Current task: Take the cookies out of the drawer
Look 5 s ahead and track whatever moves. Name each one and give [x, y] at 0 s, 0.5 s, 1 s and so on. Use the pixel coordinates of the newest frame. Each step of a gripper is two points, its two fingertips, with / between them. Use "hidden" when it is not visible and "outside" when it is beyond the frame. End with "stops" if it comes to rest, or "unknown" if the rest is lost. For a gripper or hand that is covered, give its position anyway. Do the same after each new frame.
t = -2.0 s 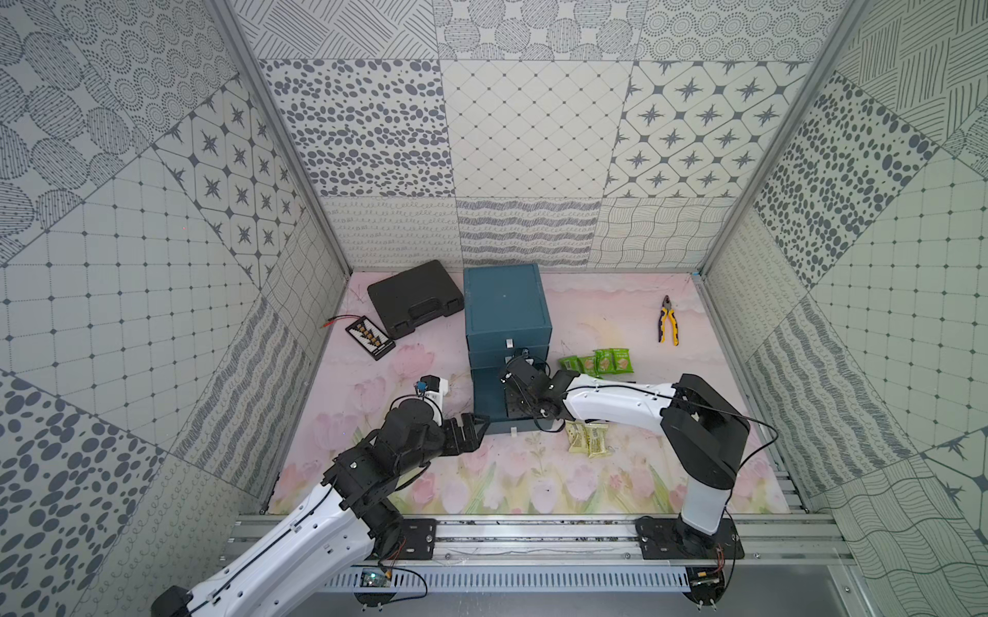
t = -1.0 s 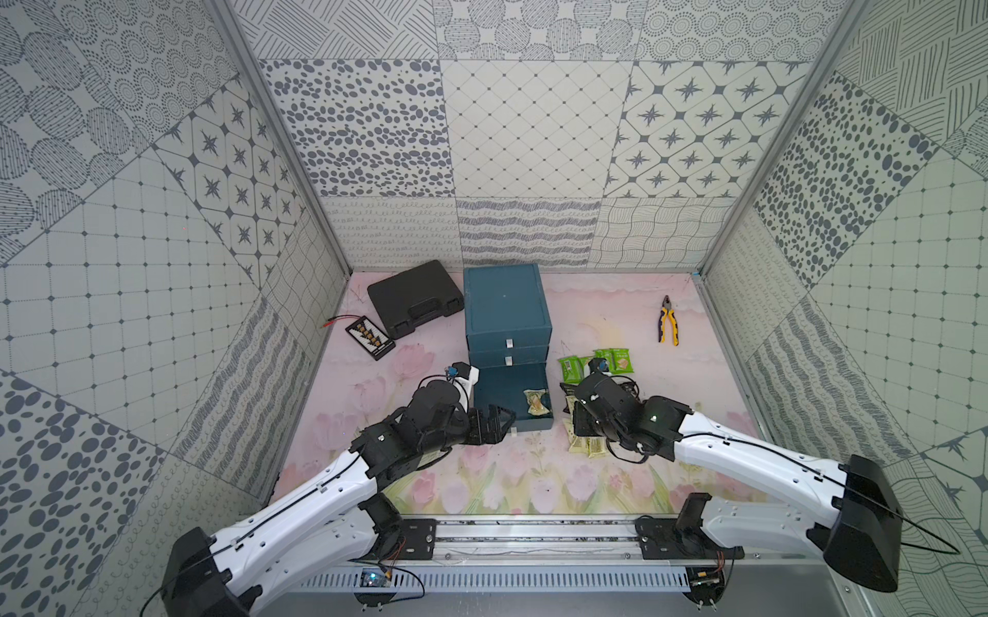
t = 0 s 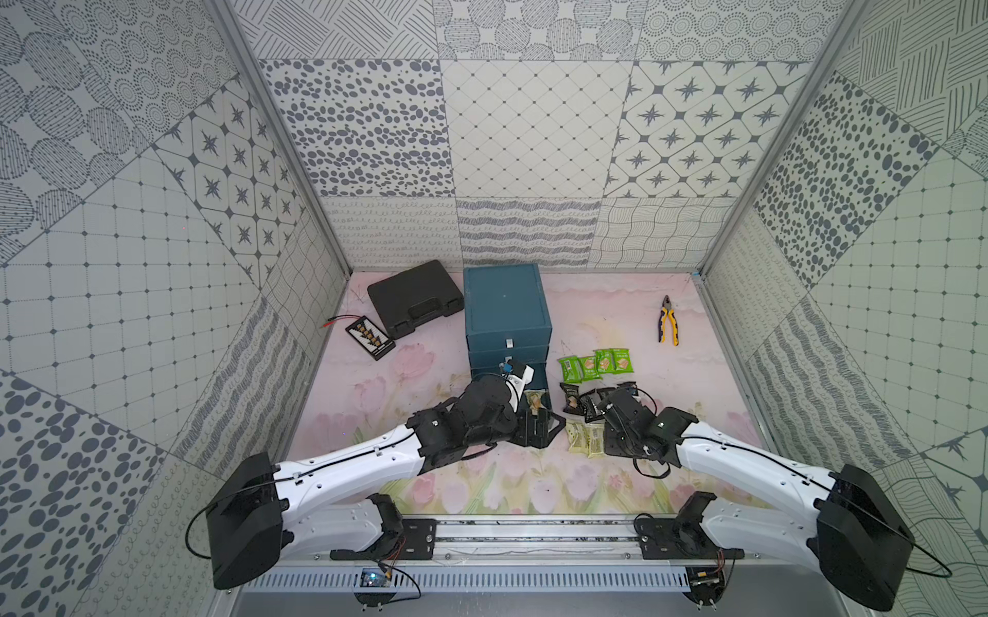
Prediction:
robot's left gripper: [532, 415]/[565, 422] [512, 401]/[547, 409] [469, 398]/[502, 399] [458, 411]/[490, 409] [457, 414]/[489, 411] [455, 411]/[487, 408] [455, 411]/[486, 408] [455, 406]/[487, 403] [468, 407]/[498, 401] [479, 401]/[508, 395] [488, 383]/[517, 377]
robot's right gripper: [615, 440]/[619, 441] [602, 433]/[623, 436] [558, 393]/[580, 394] [524, 397]/[546, 396] [519, 403]/[541, 401] [521, 405]/[540, 403] [526, 401]/[532, 400] [527, 392]/[534, 392] [557, 403]/[563, 402] [617, 428]/[624, 428] [631, 434]/[638, 434]

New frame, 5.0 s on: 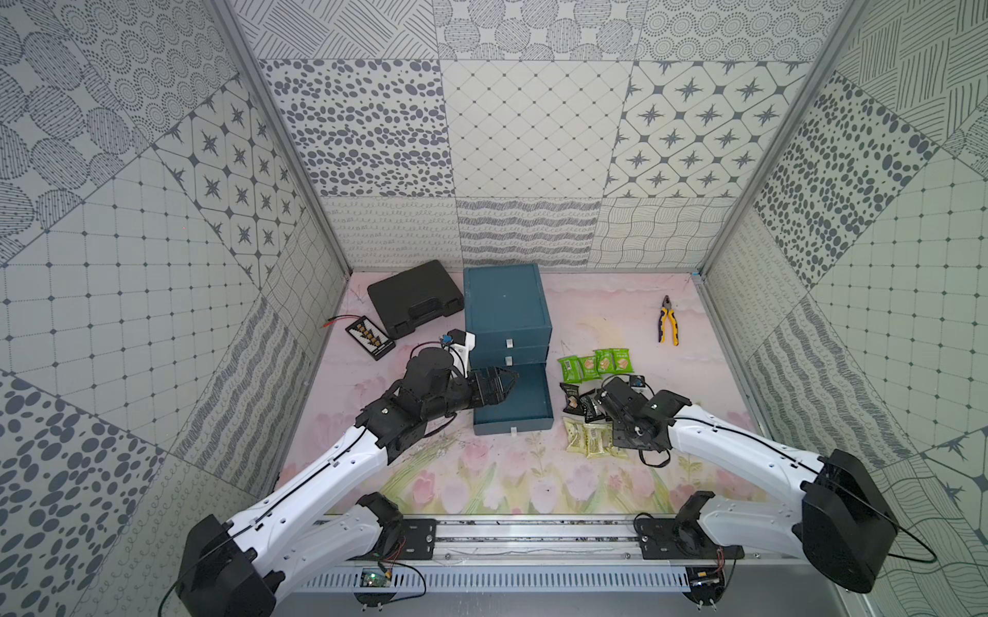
teal drawer: [511, 396] [511, 396] [511, 396] [511, 396] [511, 396] [511, 396] [511, 396] [511, 396] [511, 390] [511, 372] [511, 372]
robot's left gripper: [488, 382]/[517, 376] [484, 373]/[514, 368] [478, 369]/[509, 366] [474, 369]/[506, 367] [472, 364]/[505, 362] [463, 325]/[497, 318] [465, 318]/[495, 304] stops
robot's right gripper: [631, 434]/[638, 435] [624, 437]/[643, 439] [626, 423]/[654, 431] [619, 423]/[642, 431] [615, 418]/[638, 426] [582, 411]/[603, 416] [554, 434]/[556, 434] [545, 440]/[546, 440] [536, 419]/[537, 419] [527, 391]/[528, 391] [536, 399]/[537, 399]

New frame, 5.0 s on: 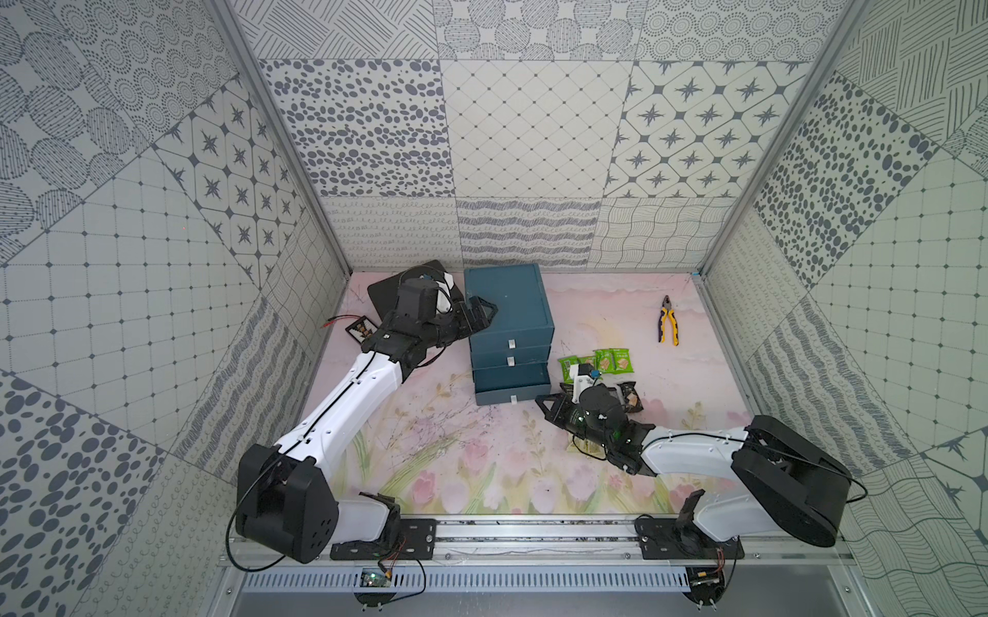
teal drawer: [511, 372] [511, 372] [511, 361] [512, 359] stops
robot's left gripper: [468, 324]/[497, 309] [468, 323]/[497, 310] [468, 323]/[497, 309] [469, 324]/[498, 310] [473, 325]/[500, 311] [472, 324]/[500, 310] [436, 317]/[471, 310] [409, 342]/[449, 337] [400, 366]/[439, 364] [399, 371]/[436, 369] [397, 365]/[433, 362]
robot's right gripper: [536, 399]/[537, 400] [529, 399]/[529, 399] [528, 378]/[528, 378] [539, 384]/[540, 384] [535, 378]/[535, 378] [526, 373]/[527, 375] [548, 347]/[570, 361] [638, 353]/[680, 363] [664, 379]/[704, 392] [654, 353]/[694, 362] [638, 347]/[675, 352]

